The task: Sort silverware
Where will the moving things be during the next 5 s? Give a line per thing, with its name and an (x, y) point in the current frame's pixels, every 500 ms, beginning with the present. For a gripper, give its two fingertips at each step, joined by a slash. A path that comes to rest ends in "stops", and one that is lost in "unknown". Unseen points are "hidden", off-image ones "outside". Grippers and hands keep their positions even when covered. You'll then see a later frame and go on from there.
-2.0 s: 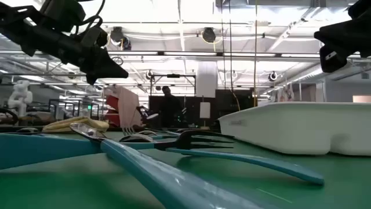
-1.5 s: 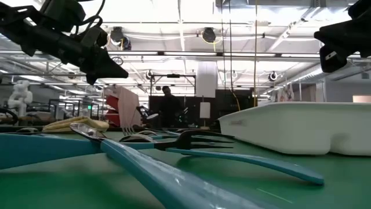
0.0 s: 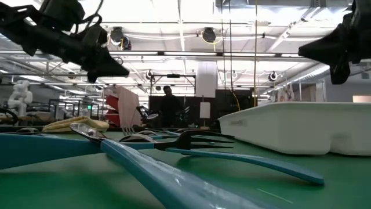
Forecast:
blue-handled spoon: (162, 172) (162, 172) (162, 172) (162, 172) (162, 172) (162, 172) (148, 174) (126, 176) (96, 179) (113, 179) (180, 179)
blue-handled fork: (110, 147) (110, 147) (110, 147) (110, 147) (110, 147) (110, 147) (113, 151) (118, 151) (118, 152) (126, 151) (152, 149)
robot's left gripper: (131, 73)/(131, 72) (141, 15)/(140, 13) outside outside outside outside outside (86, 0)/outside (86, 0)/outside (87, 2)/(87, 0) (89, 3)/(88, 1)
robot's right gripper: (299, 49)/(298, 52) outside outside (216, 7)/(212, 25) (155, 13)/(170, 39) (66, 19)/(129, 70) (125, 119)/(160, 125) (104, 105)/(150, 119) (57, 165)/(122, 168) outside outside

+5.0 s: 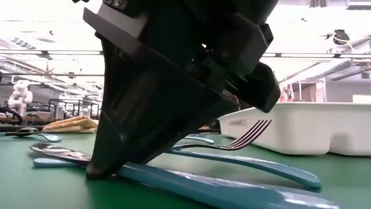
blue-handled spoon: (180, 179) (222, 124) (264, 70) (315, 47) (351, 78) (352, 93) hidden hidden hidden hidden hidden
robot's left gripper: (89, 3)/(88, 1) (89, 2)/(88, 1) outside outside outside outside outside outside (101, 34)/(99, 33) (189, 71)/(190, 68) (178, 93)/(179, 93)
robot's right gripper: outside (118, 66)/(118, 66) (232, 67)/(232, 67) (306, 44)/(306, 44) (335, 94)/(335, 94) (335, 112)/(335, 112) (335, 130)/(340, 131) (293, 75)/(312, 84) outside outside outside

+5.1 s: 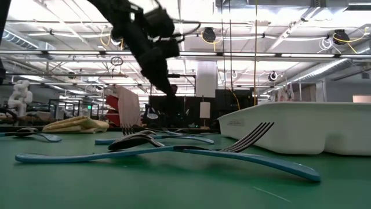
blue-handled knife: (165, 132) (165, 132) (165, 132) (165, 132) (165, 132) (165, 132) (165, 132) (165, 132) (165, 132) (170, 131) (188, 108)
robot's left gripper: (173, 97)/(172, 96) (157, 106)/(154, 106) (156, 112)/(152, 113) (155, 116)/(151, 116) (172, 111)/(168, 112) (168, 112)/(165, 113) (167, 113)/(159, 115) (160, 123)/(151, 125) (161, 135)/(152, 138) (157, 137)/(156, 138) (153, 122)/(153, 122)

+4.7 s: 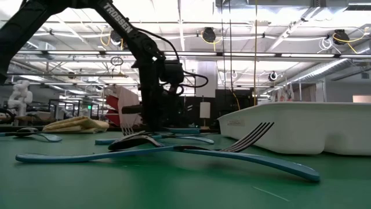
blue-handled knife: (173, 130) (198, 93) (236, 77) (293, 79) (325, 71) (333, 103) (334, 104) hidden (328, 106) (324, 100) (319, 101)
robot's left gripper: (154, 135)/(154, 135) (172, 101)/(172, 101) (227, 78)/(227, 78) (267, 88)/(267, 88) (305, 99)/(305, 99) (315, 103)/(314, 104) (322, 100)/(321, 102) (316, 101)/(315, 103) (306, 106)/(305, 107) (298, 100)/(298, 100) (290, 96)/(290, 96)

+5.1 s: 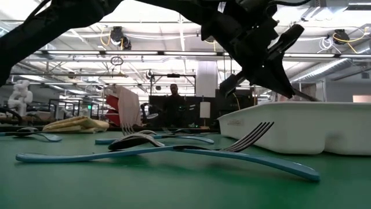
blue-handled knife: (318, 102) (329, 97) (336, 96) hidden hidden hidden hidden hidden hidden hidden hidden
robot's left gripper: (292, 94)/(292, 95) (305, 81)/(301, 85) (315, 72)/(307, 80) (314, 72)/(308, 79) (312, 74)/(307, 80) (272, 48)/(273, 50) (209, 24)/(213, 22) (198, 30)/(201, 28) (196, 31)/(199, 30) stops
robot's right gripper: outside outside outside outside outside outside (348, 50)/outside (339, 96)/(368, 100) (340, 116)/(370, 118) (340, 123)/(367, 125) (345, 133)/(367, 134)

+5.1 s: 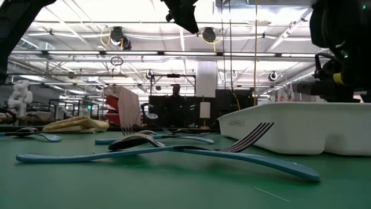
robot's left gripper: (195, 33)/(198, 32) (194, 34)/(197, 33) (190, 35)/(193, 34) (184, 38)/(187, 37) (183, 43)/(185, 41) (155, 79)/(157, 77) (131, 87)/(131, 84) (60, 87)/(66, 86) (28, 99)/(33, 99) (24, 114)/(27, 115) (8, 124)/(10, 126)
robot's right gripper: (350, 138)/(370, 138) (356, 139)/(358, 139) (334, 95)/(335, 96) (310, 123)/(311, 123) (284, 103)/(305, 106) (292, 44)/(307, 47) (301, 39)/(315, 43) (306, 36)/(319, 40) stops

